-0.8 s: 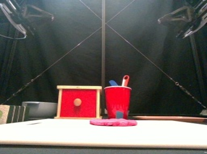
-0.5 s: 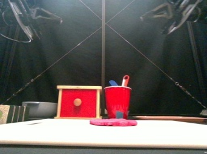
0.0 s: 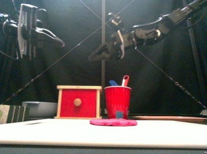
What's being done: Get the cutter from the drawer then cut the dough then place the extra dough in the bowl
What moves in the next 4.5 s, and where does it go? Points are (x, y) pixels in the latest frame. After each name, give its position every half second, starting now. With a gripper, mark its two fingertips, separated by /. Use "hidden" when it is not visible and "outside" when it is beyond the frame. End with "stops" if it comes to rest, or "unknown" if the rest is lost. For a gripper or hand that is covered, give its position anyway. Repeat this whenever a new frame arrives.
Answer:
red drawer with wooden knob: (80, 103) (80, 103) (80, 103) (80, 103) (80, 103) (80, 103) (80, 103) (79, 103) (76, 103) (74, 103)
left gripper: (64, 44)/(63, 46) (66, 52)/(65, 54) (67, 66)/(63, 71) (68, 80)/(61, 88) (80, 92)/(72, 101) (82, 100)/(75, 108) (84, 102)/(78, 109) (83, 102)/(77, 109) (81, 102)/(73, 110) (79, 102)/(71, 110)
right gripper: (89, 58)/(90, 60) (75, 79)/(76, 81) (74, 82)/(75, 84) (73, 86)/(75, 87) stops

